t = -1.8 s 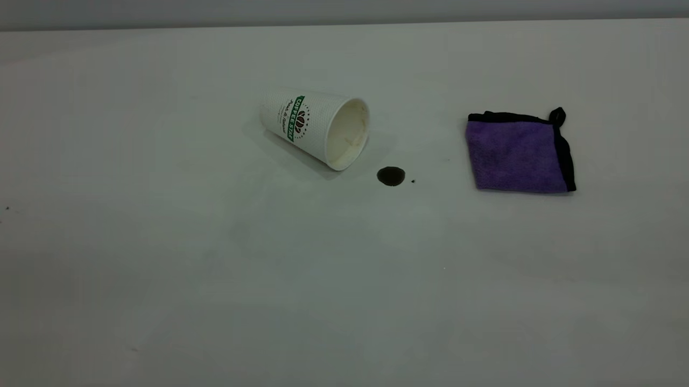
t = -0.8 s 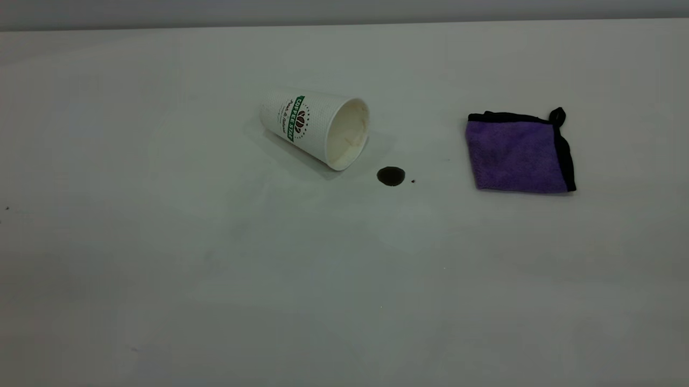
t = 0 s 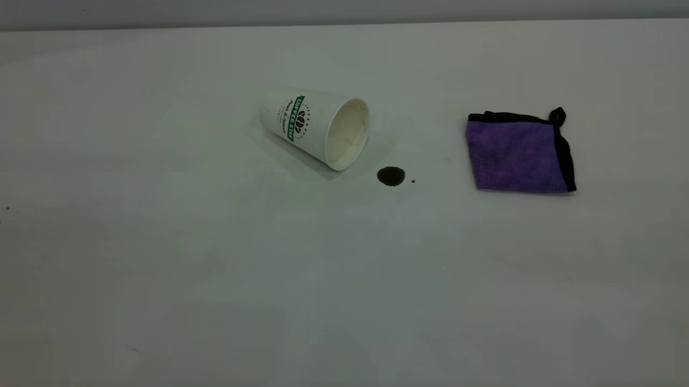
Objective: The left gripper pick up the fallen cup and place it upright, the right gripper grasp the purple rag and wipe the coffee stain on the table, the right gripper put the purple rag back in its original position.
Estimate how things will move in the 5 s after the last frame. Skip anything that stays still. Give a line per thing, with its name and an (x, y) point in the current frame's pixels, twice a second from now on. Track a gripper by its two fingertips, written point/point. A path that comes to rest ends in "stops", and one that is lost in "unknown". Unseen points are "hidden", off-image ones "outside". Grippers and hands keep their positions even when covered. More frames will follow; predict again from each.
white paper cup: (318, 130) (318, 130) (318, 130) (318, 130) (318, 130) (316, 130) (310, 130) (304, 124) (279, 101) (262, 90) (268, 107)
robot's left gripper: outside outside (167, 21)/(212, 37) (313, 87)/(355, 118) (325, 60)/(365, 92) (320, 85)/(356, 114) (296, 100)/(330, 129) (281, 104)/(283, 106) (224, 70)/(224, 71) (233, 84)/(234, 84) (236, 105)/(238, 106)

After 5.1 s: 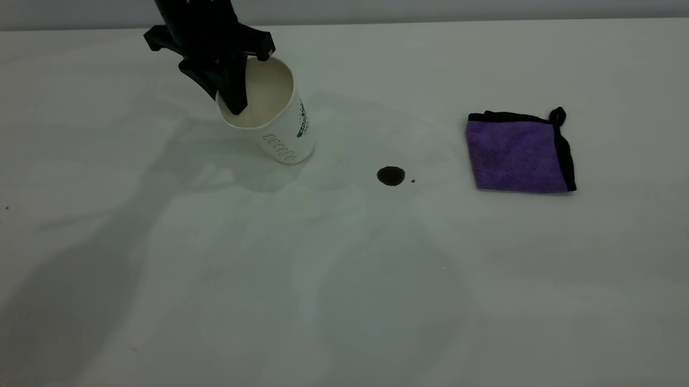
robot's left gripper: (235, 105)/(239, 106) (229, 102)/(250, 106) (229, 72)/(257, 76) (226, 41)/(259, 45) outside outside outside outside outside outside outside

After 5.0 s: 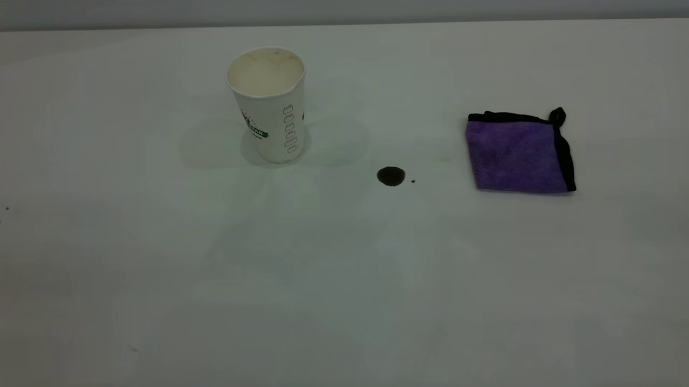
purple rag with black trim: (520, 153) (520, 153) (520, 153) (520, 153) (520, 154) (480, 158) (422, 162) (381, 205) (384, 214) (453, 152) (487, 150)
robot's right gripper: outside outside (532, 118)/(574, 98) (491, 149)/(527, 131) (506, 152)/(541, 136) (492, 159)/(495, 158) (419, 159)/(421, 158) (371, 211)/(374, 209) (366, 212)/(368, 210) (474, 153)/(477, 152) (377, 206)/(381, 204)

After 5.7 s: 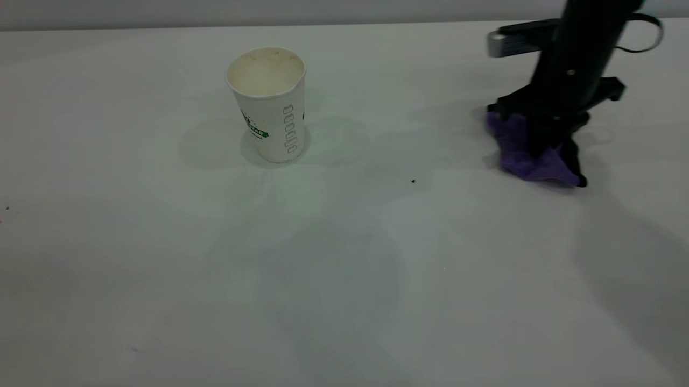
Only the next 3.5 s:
robot's right gripper: (540, 154)/(545, 152) (524, 161)/(555, 154) (516, 71)/(553, 68) outside outside outside outside outside

